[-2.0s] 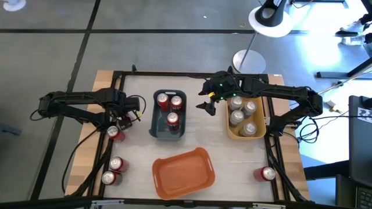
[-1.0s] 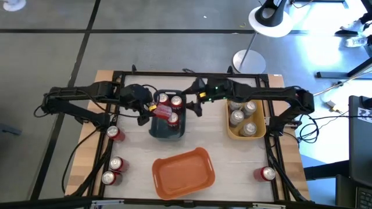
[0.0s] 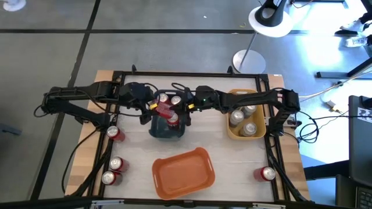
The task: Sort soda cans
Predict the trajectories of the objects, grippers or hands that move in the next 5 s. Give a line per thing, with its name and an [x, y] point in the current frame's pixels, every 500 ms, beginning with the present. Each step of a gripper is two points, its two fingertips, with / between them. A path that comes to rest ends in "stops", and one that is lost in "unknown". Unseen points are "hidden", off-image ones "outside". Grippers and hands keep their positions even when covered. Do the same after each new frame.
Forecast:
orange plastic tray: [184, 173] [184, 173] [184, 173] [184, 173] [184, 173] [184, 173] [185, 173] [188, 173] [191, 174] [204, 164] [213, 154]
robot's left gripper: [157, 101]/[159, 112] [151, 102]/[154, 113] [154, 104]/[158, 114] [159, 108]/[161, 117] [160, 107]/[163, 119] [156, 101]/[160, 114] [149, 125]/[150, 140] [146, 147]/[147, 161] [156, 159]/[155, 174] [166, 165]/[165, 180] [167, 163]/[166, 178]
robot's right gripper: [170, 108]/[170, 108] [172, 108]/[172, 108] [178, 107]/[178, 106] [179, 107]/[179, 107] [180, 108]/[180, 108] [179, 107]/[179, 107] [198, 135]/[198, 134] [209, 168]/[209, 168] [210, 175]/[210, 174] [216, 144]/[216, 143] [204, 125]/[204, 124]

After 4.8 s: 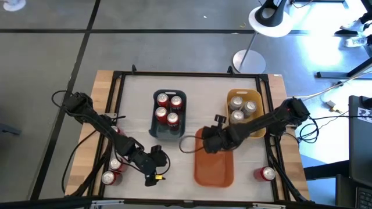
orange plastic tray: [214, 157] [212, 149] [209, 142] stops
red soda can: [264, 174] [264, 174] [264, 174] hidden hidden hidden hidden hidden hidden [234, 170] [210, 134]
robot's left gripper: [167, 163]/[166, 178] [167, 163]/[165, 178] [167, 162]/[165, 177] [168, 161]/[166, 176] [168, 161]/[166, 176] [168, 161]/[166, 176] [168, 160]/[167, 175] [168, 160]/[167, 175] [169, 160]/[167, 175] [168, 159]/[166, 174] [162, 151]/[161, 166]
robot's right gripper: [209, 131]/[209, 131] [204, 117]/[204, 117] [235, 149]/[235, 149] [255, 171]/[259, 163] [271, 181]/[275, 164] [270, 181]/[273, 165] [265, 183]/[267, 167] [264, 184]/[266, 168] [266, 183]/[269, 171] [241, 176]/[246, 165] [217, 142]/[222, 131]

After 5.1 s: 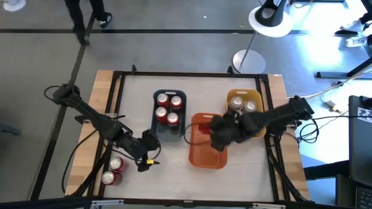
robot's left gripper: [161, 147]/[160, 162] [157, 135]/[157, 150] [151, 126]/[154, 140] [121, 116]/[127, 129] [115, 122]/[118, 134] [115, 124]/[116, 137] [119, 127]/[118, 139] [120, 130]/[118, 139] [126, 133]/[124, 142] [126, 134]/[125, 141] [128, 131]/[127, 142]
robot's right gripper: [214, 135]/[219, 125] [217, 132]/[221, 123] [217, 133]/[221, 118] [212, 127]/[217, 113] [210, 128]/[215, 114] [208, 128]/[213, 114] stops

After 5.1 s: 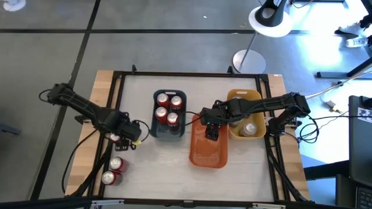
red soda can: [118, 138] hidden hidden hidden [130, 134] [154, 127] [185, 133] [197, 135] [201, 129] [203, 124] [203, 123]
robot's left gripper: [127, 129]/[127, 141] [119, 128]/[120, 140] [117, 130]/[117, 143] [117, 132]/[117, 143] [123, 127]/[124, 138] [147, 118]/[149, 130] [180, 124]/[180, 137] [194, 126]/[193, 139] [199, 122]/[199, 134] [200, 117]/[202, 128] [200, 116]/[203, 129]
robot's right gripper: [207, 130]/[211, 116] [206, 130]/[210, 116] [204, 130]/[209, 116] [204, 130]/[209, 117] [210, 138]/[214, 123] [214, 147]/[218, 133] [212, 138]/[212, 137] [208, 138]/[208, 138] [213, 139]/[213, 139] [223, 138]/[223, 138] [223, 138]/[223, 138]

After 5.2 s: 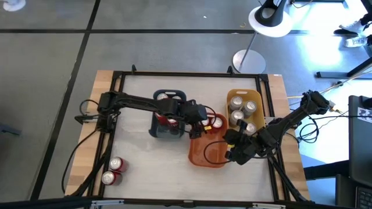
red soda can: [119, 164] [119, 164] hidden hidden [119, 164] [120, 164] [131, 160] [167, 149] [190, 143] [193, 142] [201, 140]
robot's left gripper: [200, 115]/[202, 128] [169, 128]/[169, 143] [129, 156]/[133, 170] [110, 155]/[120, 165] [110, 157]/[120, 166] [115, 161]/[123, 171] [127, 156]/[132, 166] [161, 142]/[163, 154] [187, 133]/[187, 146] [192, 131]/[192, 144] [201, 131]/[202, 143]
robot's right gripper: [223, 138]/[223, 137] [222, 138]/[222, 138] [220, 136]/[220, 136] [220, 135]/[220, 135] [220, 135]/[220, 135] [220, 135]/[220, 135] [223, 134]/[223, 133] [215, 139]/[215, 139] [205, 141]/[205, 141] [201, 143]/[201, 143] [219, 135]/[219, 135]

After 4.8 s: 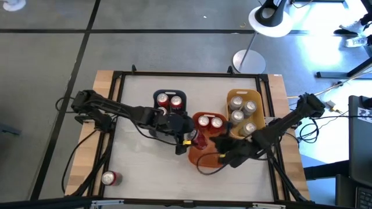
red soda can: [197, 139] [207, 141] [213, 140] stops
red soda can: [112, 178] [112, 178] [112, 178] [112, 178] [112, 178] [112, 178] [112, 178] [112, 178] [112, 178] [119, 178] [139, 170]
robot's left gripper: [197, 131]/[197, 143] [208, 133]/[209, 145] [214, 134]/[216, 145] [214, 131]/[216, 145] [184, 129]/[186, 144] [136, 149]/[141, 165] [109, 170]/[117, 183] [107, 173]/[115, 186] [106, 172]/[113, 184] [114, 175]/[119, 186] [139, 166]/[141, 179]
robot's right gripper: [208, 139]/[208, 139] [224, 131]/[224, 131] [225, 129]/[225, 129] [225, 129]/[225, 129] [224, 130]/[224, 130] [218, 134]/[218, 133] [217, 133]/[217, 133] stops

